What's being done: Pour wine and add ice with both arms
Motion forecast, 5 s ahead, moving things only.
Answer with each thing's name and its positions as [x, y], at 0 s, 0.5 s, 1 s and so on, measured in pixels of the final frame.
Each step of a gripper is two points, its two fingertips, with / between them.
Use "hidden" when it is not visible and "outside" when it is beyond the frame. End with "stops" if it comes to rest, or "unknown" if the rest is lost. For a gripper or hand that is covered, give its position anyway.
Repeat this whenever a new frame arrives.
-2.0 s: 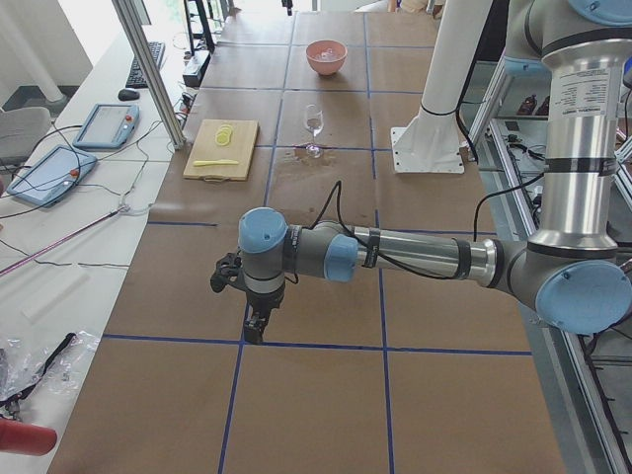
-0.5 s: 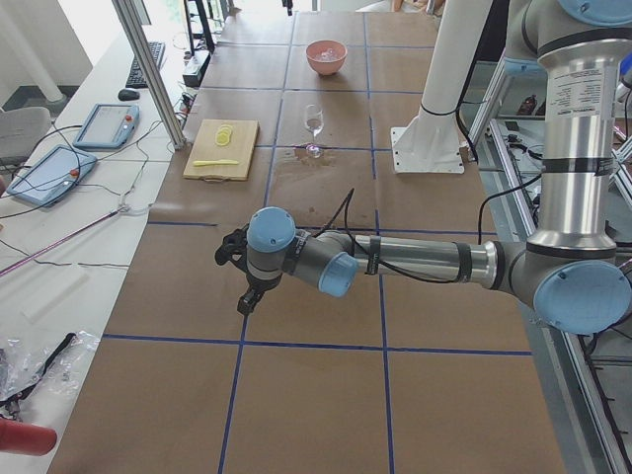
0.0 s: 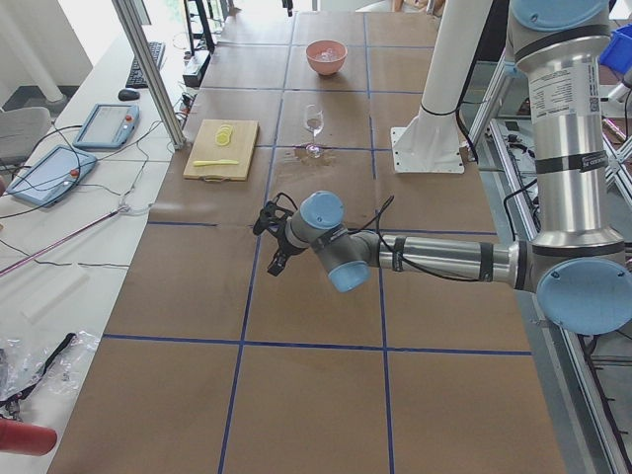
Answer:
robot's left gripper: [271, 268]/[285, 242] [300, 235]/[308, 209] [312, 241]/[317, 217] [326, 241]/[331, 217] [345, 241]/[352, 216] [356, 249]/[361, 225] [350, 256]/[354, 232] [343, 253]/[345, 230] [334, 254]/[336, 231] [329, 250]/[330, 227] [326, 252]/[327, 230]

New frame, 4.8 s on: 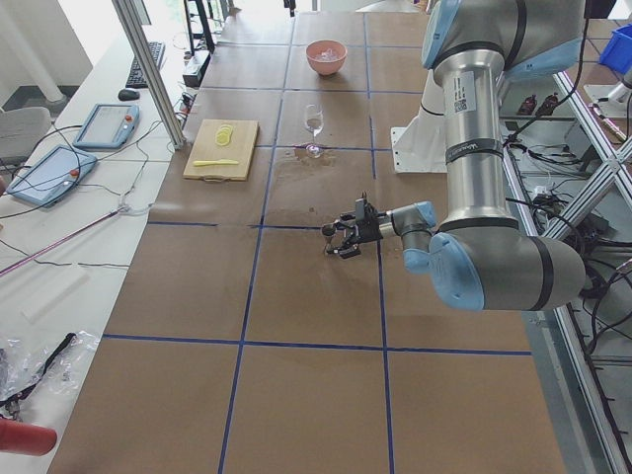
small steel jigger: [329, 239] [329, 239] [329, 239] [327, 238] [325, 228] [321, 180] [316, 138] [311, 118] [308, 111] stops
robot's left gripper: [327, 251]/[328, 229] [325, 253]/[326, 232] [322, 251]/[324, 235] [321, 245]/[321, 239] [319, 239]/[319, 234] [316, 193]/[317, 188] [308, 135]/[310, 132] [304, 117]/[306, 115] [299, 116]/[302, 116] stops

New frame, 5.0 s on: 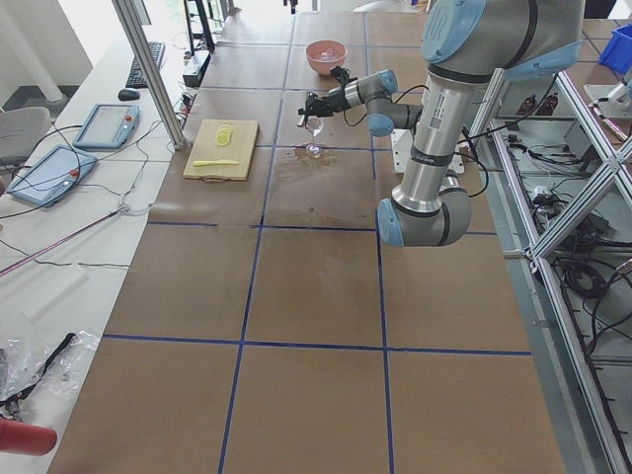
small steel jigger: [306, 111] [308, 113] [309, 113] [310, 113] [312, 113] [312, 114] [312, 117] [313, 127] [315, 144] [317, 162] [320, 186]
robot's left gripper: [299, 114]/[302, 116] [300, 118]/[303, 121] [303, 121]/[306, 124] [306, 120]/[309, 124] [306, 119]/[309, 123] [304, 113]/[307, 116] [303, 123]/[306, 124] [309, 132]/[311, 130] [308, 150]/[309, 147] [311, 170]/[311, 167] [316, 192]/[316, 188]

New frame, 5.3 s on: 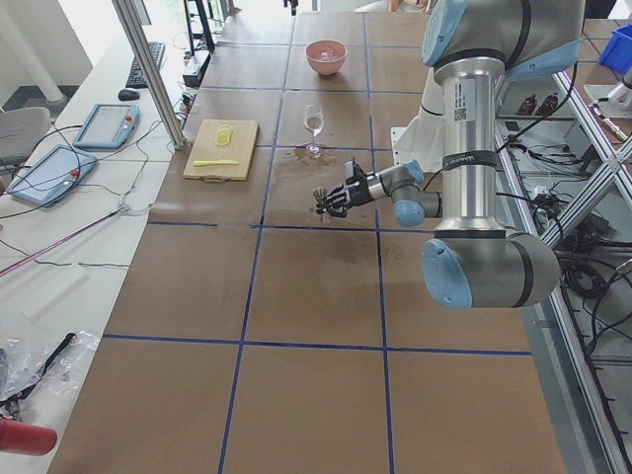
small steel jigger: [321, 203] [322, 219] [322, 235] [324, 247] [327, 248] stops
robot's left gripper: [316, 213]/[317, 208] [316, 250]/[316, 245] [316, 255]/[317, 250] [317, 253]/[317, 248] [321, 254]/[322, 249] [322, 254]/[323, 248] [326, 262]/[328, 240] [332, 257]/[336, 235] [342, 264]/[346, 242] [351, 274]/[357, 252] [338, 300]/[346, 279]

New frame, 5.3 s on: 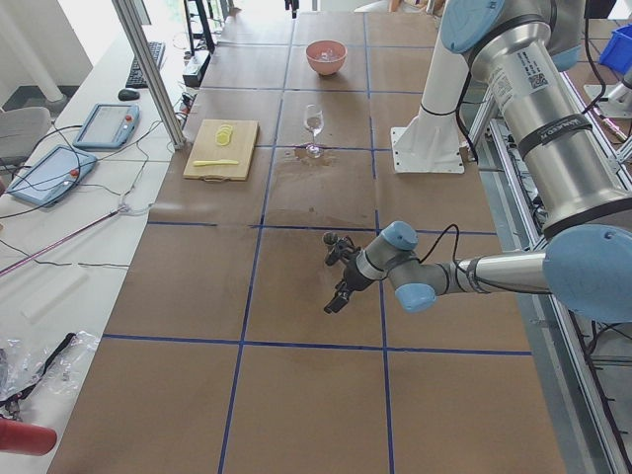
clear ice cube: [325, 56] [325, 56] [325, 56] [325, 56] [325, 56] [322, 54] [318, 50] [313, 47] [302, 58] [306, 77] [312, 97]
robot's left gripper: [325, 310]/[336, 291] [294, 332]/[308, 310] [286, 350]/[299, 322] [269, 336]/[279, 306] [268, 330]/[277, 300] [268, 328]/[277, 298] [267, 326]/[276, 295] [269, 324]/[278, 293] [262, 337]/[272, 304] stops
robot's right gripper: [296, 21]/[290, 13] [305, 32]/[301, 24] [319, 43]/[316, 35] [328, 53]/[327, 45] [326, 60]/[327, 51] [325, 62]/[325, 57] [324, 59]/[324, 56] [314, 50]/[314, 48] [301, 58]/[302, 57] [307, 85]/[308, 83] [313, 100]/[315, 98]

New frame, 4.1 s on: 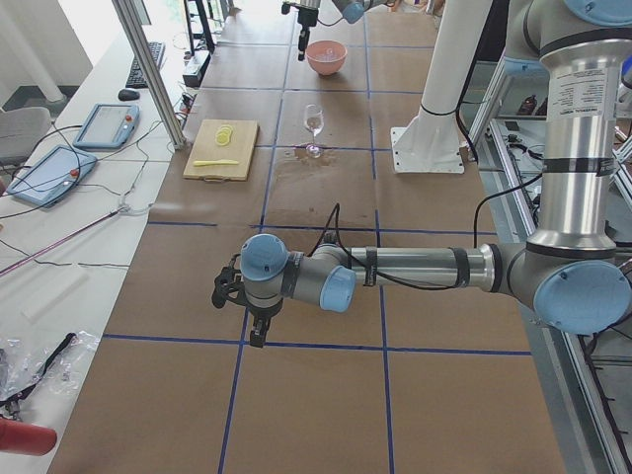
clear ice cube: [300, 60] [307, 80] [313, 99] [312, 101] [312, 106] [313, 116] [313, 125] stops
robot's left gripper: [261, 339]/[271, 305] [260, 340]/[269, 305] [263, 341]/[271, 306] [264, 342]/[272, 307] [263, 343]/[272, 308] [262, 339]/[271, 305] [260, 330]/[271, 296] [266, 331]/[276, 297] [266, 326]/[277, 293] stops
robot's right gripper: [302, 63]/[302, 62] [308, 88]/[309, 86] [313, 101]/[315, 100] [313, 104]/[315, 102] [310, 96]/[315, 90] [296, 58]/[297, 50] [287, 20]/[285, 12] [294, 9]/[291, 1] [295, 9]/[292, 1] [290, 9]/[288, 1] [285, 9]/[283, 2]

